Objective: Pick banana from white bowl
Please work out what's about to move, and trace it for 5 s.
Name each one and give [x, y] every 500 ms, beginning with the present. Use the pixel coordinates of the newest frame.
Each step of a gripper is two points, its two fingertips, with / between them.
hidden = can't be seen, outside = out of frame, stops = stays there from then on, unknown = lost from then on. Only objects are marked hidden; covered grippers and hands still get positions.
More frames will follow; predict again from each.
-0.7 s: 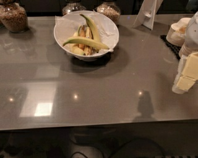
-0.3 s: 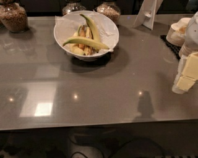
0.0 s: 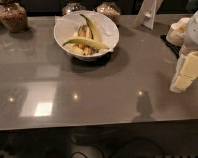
robot gripper with cream fingers: [179, 88]/[175, 91] [152, 76]/[148, 78] [134, 66]/[131, 68] [124, 58]/[121, 60] [119, 54]/[116, 56] [108, 48]/[106, 49] [101, 42]/[99, 41] [98, 44]/[97, 42] [94, 44]/[93, 42] [90, 44]/[90, 42] [89, 47]/[89, 43]

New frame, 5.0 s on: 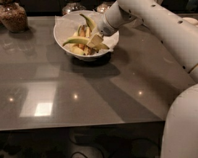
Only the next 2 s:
long yellow-green banana: [86, 42] [86, 42] [85, 39] [84, 36] [83, 32]
robot gripper with cream fingers: [89, 47]/[89, 43] [89, 49]/[89, 44] [88, 47]/[89, 42] [88, 43]/[88, 38] [87, 39]/[88, 34]

